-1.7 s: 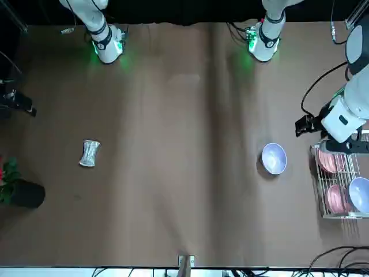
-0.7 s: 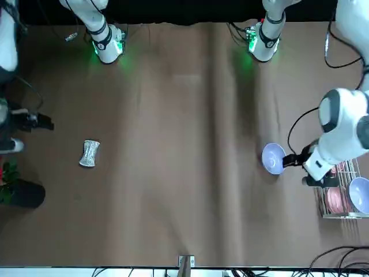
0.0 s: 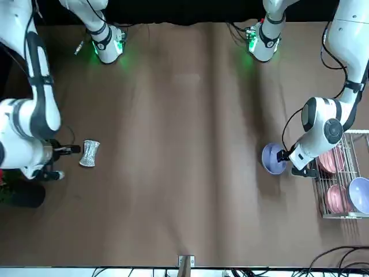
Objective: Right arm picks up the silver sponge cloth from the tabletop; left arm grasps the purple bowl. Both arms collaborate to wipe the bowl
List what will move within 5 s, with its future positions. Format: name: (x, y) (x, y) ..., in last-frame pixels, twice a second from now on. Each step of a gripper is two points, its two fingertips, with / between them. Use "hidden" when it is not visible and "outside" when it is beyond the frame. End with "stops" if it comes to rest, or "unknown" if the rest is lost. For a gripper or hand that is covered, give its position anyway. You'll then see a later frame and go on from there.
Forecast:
silver sponge cloth: (89, 154) (89, 154) (89, 154) (89, 154) (90, 153) (89, 154) (94, 156) (111, 149) (130, 147) (149, 146) (164, 144)
purple bowl: (274, 159) (273, 159) (270, 161) (259, 162) (222, 152) (183, 138) (171, 142) (168, 144) stops
left gripper: (80, 151)/(80, 147) (86, 154)/(86, 150) (90, 156)/(90, 152) (92, 155)/(92, 152) (91, 155)/(91, 152) (90, 156)/(90, 153) (94, 158)/(94, 155) (110, 153)/(110, 149) (129, 150)/(129, 146) (149, 148)/(149, 144) (165, 146)/(165, 142)
right gripper: (278, 161)/(278, 155) (279, 158)/(282, 158) (277, 158)/(281, 161) (267, 158)/(270, 160) (229, 147)/(233, 150) (189, 136)/(192, 139) (176, 141)/(180, 144) (174, 143)/(178, 146) stops

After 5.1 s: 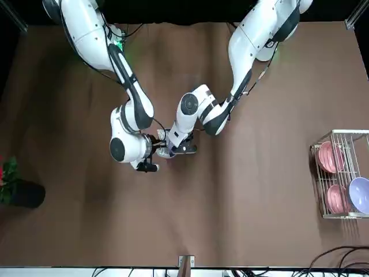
silver sponge cloth: (165, 144) (166, 143) (166, 143) (167, 144) (166, 143) (165, 141) (152, 142) (128, 150) (105, 152) (91, 152) (87, 158)
purple bowl: (168, 144) (168, 144) (168, 144) (168, 144) (168, 144) (168, 144) (170, 148) (181, 158) (217, 166) (251, 169) (270, 171)
left gripper: (165, 145)/(165, 142) (167, 146)/(167, 142) (168, 146)/(168, 143) (169, 147)/(169, 143) (168, 146)/(168, 142) (166, 143)/(166, 140) (151, 146)/(151, 142) (126, 154)/(126, 150) (103, 156)/(103, 152) (89, 157)/(89, 153) (85, 161)/(85, 158)
right gripper: (174, 143)/(178, 146) (174, 143)/(178, 146) (174, 143)/(178, 146) (174, 143)/(178, 146) (174, 143)/(178, 146) (174, 143)/(178, 146) (176, 147)/(179, 150) (186, 156)/(190, 159) (222, 162)/(226, 165) (257, 166)/(261, 168) (276, 167)/(280, 170)

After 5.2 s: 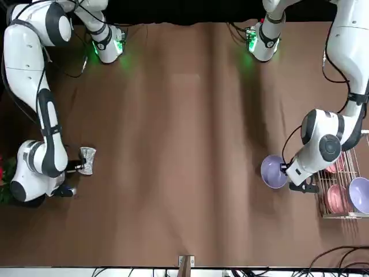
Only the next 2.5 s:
left gripper: (85, 164)/(85, 161) (87, 165)/(87, 162) (85, 166)/(85, 161) (71, 159)/(72, 154) (54, 143)/(55, 138) (40, 131)/(41, 125)
right gripper: (281, 167)/(284, 170) (283, 165)/(287, 168) (281, 166)/(286, 168) (283, 171)/(285, 167) (290, 159)/(290, 154) (295, 150)/(295, 143)

